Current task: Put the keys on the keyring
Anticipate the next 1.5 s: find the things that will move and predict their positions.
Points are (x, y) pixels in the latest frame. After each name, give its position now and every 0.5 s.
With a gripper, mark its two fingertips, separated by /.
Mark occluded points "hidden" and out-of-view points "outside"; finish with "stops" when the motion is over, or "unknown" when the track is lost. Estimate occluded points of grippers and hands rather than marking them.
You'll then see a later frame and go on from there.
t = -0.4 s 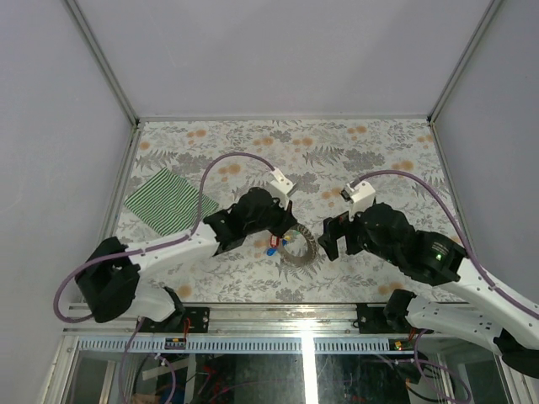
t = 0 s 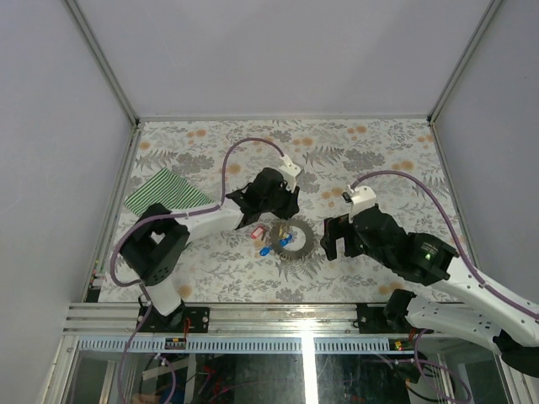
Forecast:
robot's left gripper: (294, 207)/(298, 209) (276, 183)/(295, 193) (220, 199)/(247, 202) (204, 225)/(231, 224)
robot's right gripper: (322, 242)/(351, 231) (331, 242)/(360, 232) (348, 233)/(379, 223) (353, 236)/(383, 224)

